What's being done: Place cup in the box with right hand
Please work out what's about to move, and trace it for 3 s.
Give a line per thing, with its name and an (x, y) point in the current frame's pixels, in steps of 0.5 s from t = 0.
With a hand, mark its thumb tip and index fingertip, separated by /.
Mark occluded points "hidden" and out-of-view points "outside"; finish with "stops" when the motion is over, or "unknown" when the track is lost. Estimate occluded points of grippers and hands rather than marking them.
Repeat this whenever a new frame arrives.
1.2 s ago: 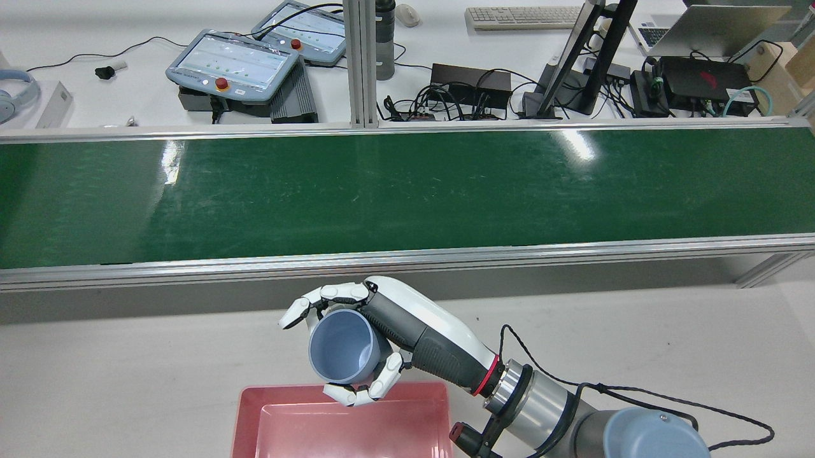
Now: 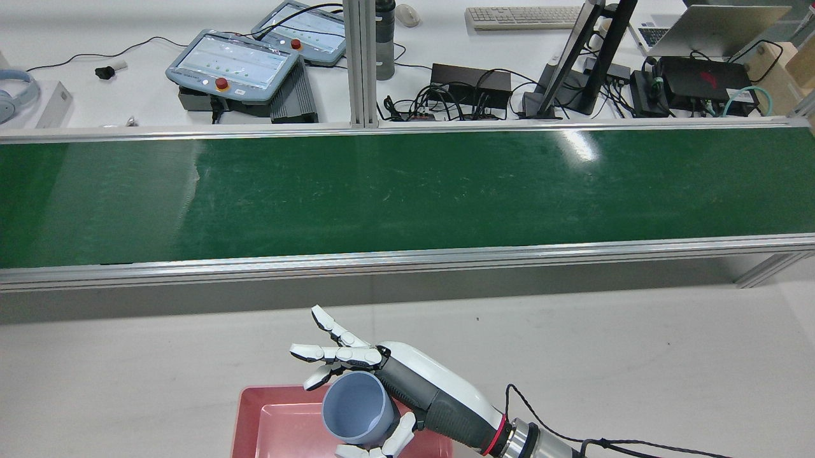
blue cup: (359, 408) (354, 419) (331, 445) hidden hidden hidden hidden
right robot hand: (337, 450)/(307, 387) (358, 455)/(290, 355) (360, 456)/(297, 338) (426, 297)/(377, 232) (519, 178)/(495, 153) (604, 161)/(621, 131) (652, 151)/(691, 118)

